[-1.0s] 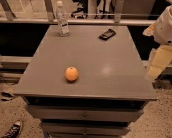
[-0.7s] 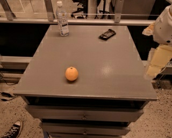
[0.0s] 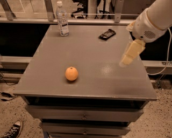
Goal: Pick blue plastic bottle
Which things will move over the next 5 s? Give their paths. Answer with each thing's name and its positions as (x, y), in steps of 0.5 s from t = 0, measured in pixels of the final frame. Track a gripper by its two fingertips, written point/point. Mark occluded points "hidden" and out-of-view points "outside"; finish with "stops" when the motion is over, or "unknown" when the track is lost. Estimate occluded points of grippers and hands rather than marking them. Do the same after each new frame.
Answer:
robot gripper: (122, 65)/(126, 28) (112, 60)/(119, 25) (102, 54)/(112, 22) (93, 48)/(105, 19) (84, 40)/(96, 17) (76, 34)/(87, 16) (68, 30)/(79, 15) (62, 29)/(72, 15) (58, 30)/(67, 16) (56, 29)/(64, 17) (57, 25)/(61, 18)

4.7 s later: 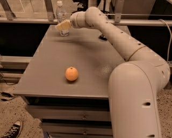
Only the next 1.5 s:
clear plastic bottle: (63, 20) (63, 19) (64, 18) (65, 17)
robot gripper: (56, 27)/(63, 17) (57, 23)/(61, 18) (58, 21)/(61, 17) (59, 19)/(62, 16)

